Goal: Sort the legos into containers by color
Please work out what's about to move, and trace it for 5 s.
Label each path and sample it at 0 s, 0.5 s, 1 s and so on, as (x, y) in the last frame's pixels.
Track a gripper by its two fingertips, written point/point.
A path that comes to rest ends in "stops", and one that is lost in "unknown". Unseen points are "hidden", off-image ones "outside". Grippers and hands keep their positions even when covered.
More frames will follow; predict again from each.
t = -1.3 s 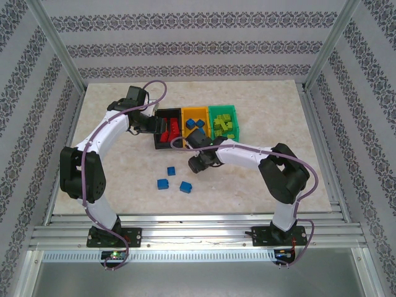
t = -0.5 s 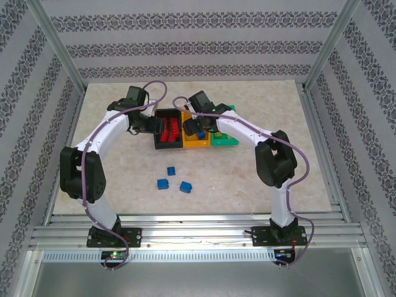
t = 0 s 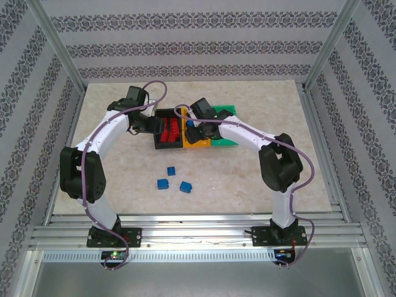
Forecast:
robot's right gripper: (190, 137)/(202, 131) (191, 158)/(203, 150) (191, 168)/(202, 160) (189, 182)/(199, 172) (186, 192)/(196, 181) (181, 192)/(189, 182) (182, 190)/(186, 185) (179, 184)/(183, 179) (185, 161)/(190, 157) (194, 135)/(200, 133) (194, 117)/(200, 116)

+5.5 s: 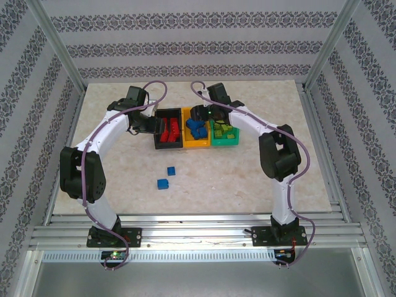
robot's right gripper: (193, 114)/(202, 113) (190, 126)/(200, 123) (178, 156)/(187, 151) (172, 169)/(182, 164) (167, 173)/(178, 168) (165, 173)/(175, 167) (168, 172)/(175, 168) (174, 171)/(181, 167) (183, 152)/(190, 149) (193, 116)/(201, 115) (178, 154)/(186, 149)

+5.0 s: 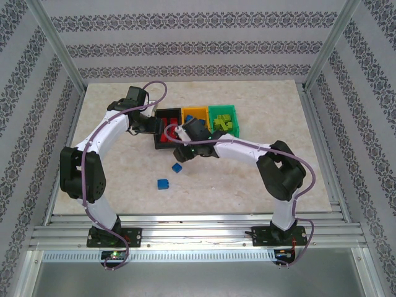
small blue lego brick: (177, 168) hidden hidden hidden hidden hidden (202, 119) (202, 119) (202, 119) hidden hidden
blue lego brick: (163, 184) (163, 184) (163, 184) (163, 184) (163, 184) (163, 184) (163, 183) (162, 183) (167, 175) (193, 128) hidden
robot's right gripper: (178, 154)/(186, 149) (174, 172)/(183, 164) (177, 170)/(181, 165) (194, 127)/(200, 124) (185, 140)/(195, 134) (170, 173)/(177, 163) (162, 190)/(168, 178) (162, 189)/(166, 181) (168, 179)/(171, 175) (195, 130)/(199, 128) (196, 114)/(204, 112)

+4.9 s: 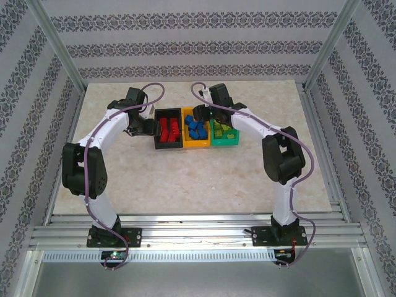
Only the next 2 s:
robot's left gripper: (144, 133)/(157, 133) (144, 132)/(156, 133) (137, 133)/(150, 132) (119, 137)/(140, 137) (117, 138)/(138, 138)
robot's right gripper: (195, 112)/(204, 110) (203, 131)/(213, 128) (236, 136)/(255, 134) (269, 131)/(292, 136) (258, 138)/(280, 139)

